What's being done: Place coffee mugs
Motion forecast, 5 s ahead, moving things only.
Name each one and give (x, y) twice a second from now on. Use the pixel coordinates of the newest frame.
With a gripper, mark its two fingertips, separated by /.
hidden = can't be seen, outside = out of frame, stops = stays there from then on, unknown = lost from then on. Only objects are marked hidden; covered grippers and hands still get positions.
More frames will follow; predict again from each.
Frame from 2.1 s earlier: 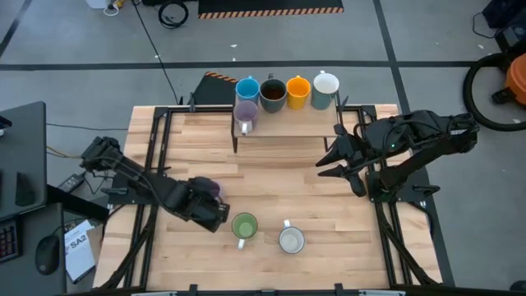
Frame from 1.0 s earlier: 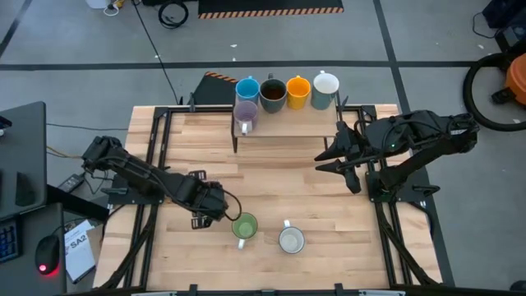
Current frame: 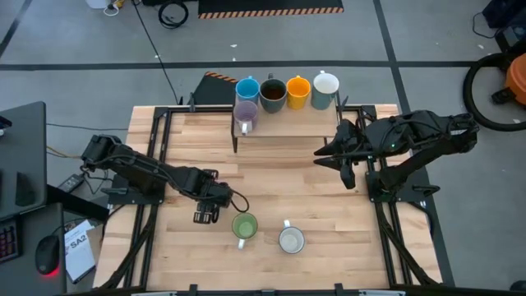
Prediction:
purple ribbed mug: hidden hidden (250, 180) (263, 175) stops
robot's left gripper: (214, 196)/(213, 205) (225, 193)/(225, 195) (246, 182)/(245, 184) (260, 176)/(259, 178) (256, 182)/(255, 184) (260, 181)/(257, 187) (253, 175)/(252, 183) (260, 185)/(261, 190) (256, 177)/(257, 180) (246, 185)/(246, 185) (218, 168)/(218, 168)
robot's right gripper: (313, 162)/(314, 154) (313, 161)/(314, 153) (312, 159)/(313, 152) (319, 165)/(322, 159) (319, 166)/(321, 160) (319, 166)/(321, 160) (319, 164)/(320, 158) (314, 163)/(314, 156) (291, 179)/(290, 173) (267, 186)/(266, 180) (251, 185)/(251, 174)

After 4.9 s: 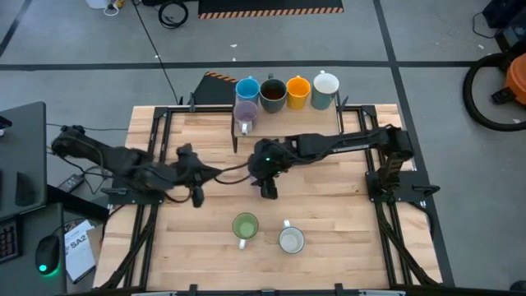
purple ribbed mug: (261, 178) (261, 178) (261, 178) (261, 178) (261, 177) (261, 176) (263, 175) (264, 172) hidden hidden (267, 159)
robot's left gripper: (222, 170)/(222, 171) (211, 166)/(211, 167) (211, 163)/(211, 164) (212, 162)/(212, 162) (212, 162)/(212, 162) (212, 162)/(212, 162) (212, 162)/(212, 162) (212, 162)/(212, 162) (207, 154)/(207, 155) (205, 149)/(205, 149) (204, 147)/(205, 148)
robot's right gripper: (251, 185)/(251, 175) (251, 178)/(253, 167) (256, 181)/(258, 170) (251, 180)/(253, 170) (251, 184)/(254, 174) (259, 182)/(262, 173) (261, 180)/(264, 173) (261, 179)/(263, 173) (262, 179)/(263, 177) (261, 178)/(262, 175) (266, 171)/(267, 168)

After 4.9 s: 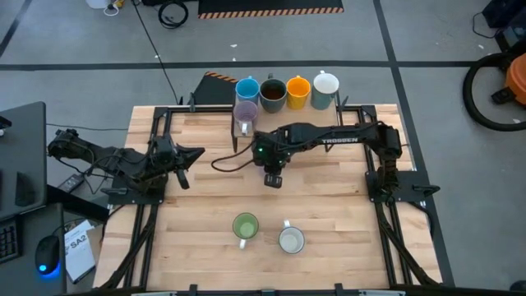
purple ribbed mug: (266, 163) (268, 142) (270, 134) (272, 125) (274, 123) hidden hidden (319, 123) (323, 121) (325, 119) (326, 118)
robot's left gripper: (205, 148)/(205, 149) (204, 147)/(204, 147) (204, 147)/(204, 148) (204, 137)/(204, 137) (206, 134)/(206, 134) stops
robot's right gripper: (266, 173)/(266, 171) (266, 150)/(266, 147) (270, 136)/(270, 133) (270, 133)/(271, 131) (271, 129)/(272, 126) (282, 129)/(282, 127) (295, 123)/(296, 120) (311, 127)/(311, 124) (321, 127)/(322, 125) (322, 123)/(323, 121) (323, 124)/(325, 120)

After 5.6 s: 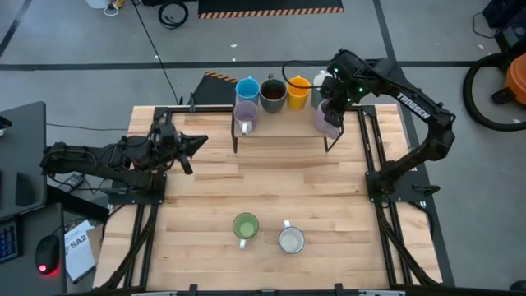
robot's left gripper: (208, 137)/(208, 137) (217, 162)/(217, 163) (222, 183)/(222, 183) (224, 207)/(224, 207) (229, 205)/(229, 205) (230, 194)/(231, 194) stops
robot's right gripper: (324, 115)/(326, 108) (316, 122)/(319, 114) (312, 136)/(314, 128) (296, 170)/(296, 161) (285, 219)/(283, 209) (296, 253)/(293, 243) (295, 260)/(292, 249) (292, 261)/(289, 250) (290, 258)/(286, 247) (274, 226)/(272, 215) (281, 224)/(280, 215)

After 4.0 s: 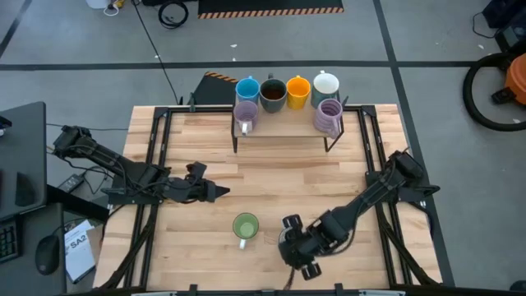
gray and white mug: (291, 238) (293, 239) (294, 240) (297, 241) (301, 247) (302, 252) (301, 257) stops
robot's right gripper: (290, 258)/(286, 247) (274, 226)/(272, 215) (281, 224)/(280, 215) (295, 230)/(293, 220) (309, 237)/(308, 227) (318, 252)/(317, 242) (318, 269)/(318, 259) (321, 272)/(321, 263) (320, 273)/(316, 263) (315, 273)/(310, 263) (314, 272)/(307, 263)

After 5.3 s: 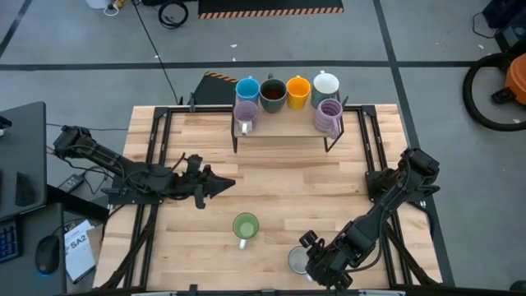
gray and white mug: (301, 261) (301, 261) (302, 258) (303, 256) (303, 234) (303, 208) (301, 176) (300, 144) (300, 123) (301, 119) (302, 116)
robot's left gripper: (236, 182)/(236, 182) (236, 181)/(236, 181) (236, 181)/(236, 181) (236, 181)/(236, 181) (236, 181)/(236, 181) (236, 180)/(236, 181) (234, 178)/(234, 178) (235, 173)/(235, 173) (235, 162)/(236, 163) (235, 156)/(235, 156) (235, 158)/(235, 158)
robot's right gripper: (315, 274)/(309, 265) (315, 272)/(308, 264) (312, 274)/(305, 267) (307, 269)/(303, 263) (306, 253)/(304, 251) (303, 222)/(301, 219) (297, 187)/(296, 184) (296, 155)/(295, 153) (300, 134)/(299, 132) (303, 131)/(302, 129) (302, 130)/(301, 128)

